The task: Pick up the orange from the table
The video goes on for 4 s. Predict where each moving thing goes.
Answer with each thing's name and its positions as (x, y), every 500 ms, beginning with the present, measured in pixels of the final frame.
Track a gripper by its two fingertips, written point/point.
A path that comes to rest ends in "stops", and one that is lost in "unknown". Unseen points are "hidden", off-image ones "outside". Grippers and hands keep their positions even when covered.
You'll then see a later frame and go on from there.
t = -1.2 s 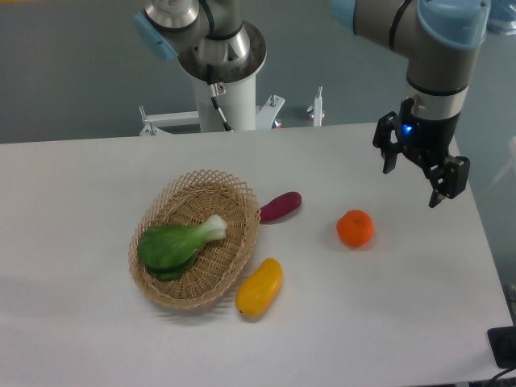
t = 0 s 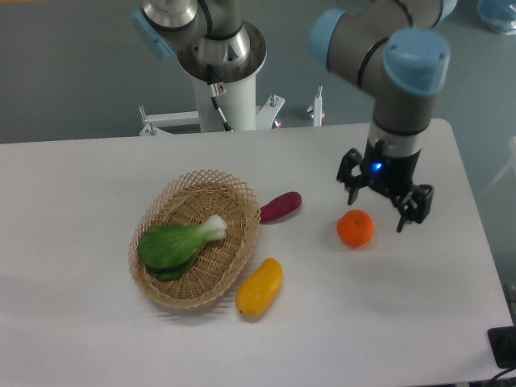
orange: (355, 228) (355, 228) (355, 228) (355, 228) (355, 229) (355, 229) (358, 229) (368, 228) (371, 223)
gripper: (403, 226)/(356, 203) (372, 245)/(333, 221) (379, 235)/(344, 210) (371, 231)/(337, 207) (374, 237)/(340, 213) (370, 237)/(342, 218) (370, 236)/(345, 219) (387, 238)/(360, 221) (385, 230)/(353, 211)

